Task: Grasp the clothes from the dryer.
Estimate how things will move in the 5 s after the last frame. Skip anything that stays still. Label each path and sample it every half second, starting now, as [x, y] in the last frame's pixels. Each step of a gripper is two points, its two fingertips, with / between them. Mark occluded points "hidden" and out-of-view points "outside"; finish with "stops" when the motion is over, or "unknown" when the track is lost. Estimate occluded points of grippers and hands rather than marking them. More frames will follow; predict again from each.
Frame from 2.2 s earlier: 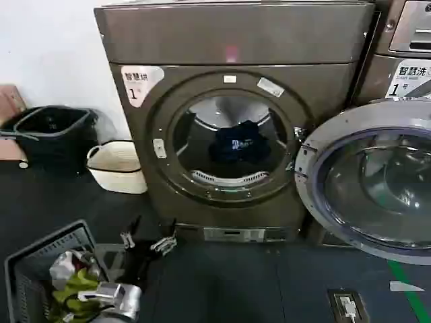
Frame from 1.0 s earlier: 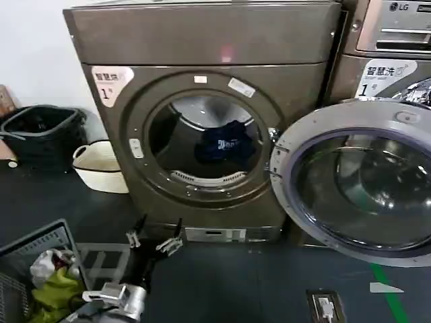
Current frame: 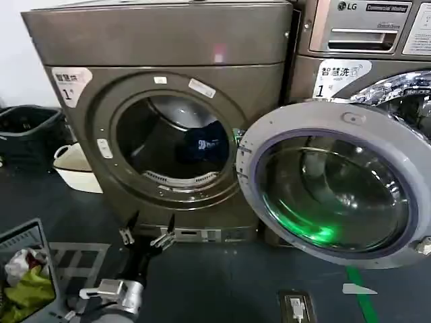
navy garment with white print: [207, 143] [207, 145] [208, 150] [210, 157] [209, 166] [207, 176] [206, 184] hidden hidden hidden hidden
robot's left gripper: [142, 209]/[170, 211] [139, 208]/[167, 210] [138, 207]/[167, 209] [141, 206]/[169, 208] [142, 207]/[170, 208] [141, 207]/[169, 209] [142, 205]/[170, 207] [143, 205]/[170, 207] [143, 206]/[170, 208] [151, 194]/[177, 196] [166, 164]/[189, 165]

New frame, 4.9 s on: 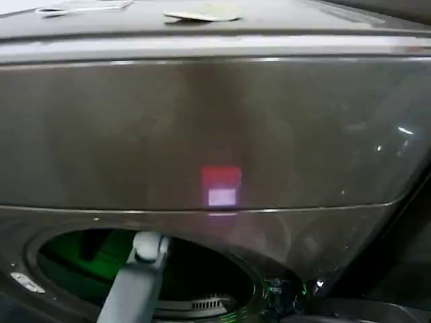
robot's left gripper: [163, 170]/[186, 171] [177, 149]/[197, 150] [207, 145]/[224, 154] [217, 169]/[223, 186] [206, 185]/[206, 202] [203, 203]/[203, 203] [209, 200]/[209, 200] [216, 167]/[216, 167] [205, 142]/[205, 142] [176, 142]/[176, 142] [173, 144]/[173, 144]

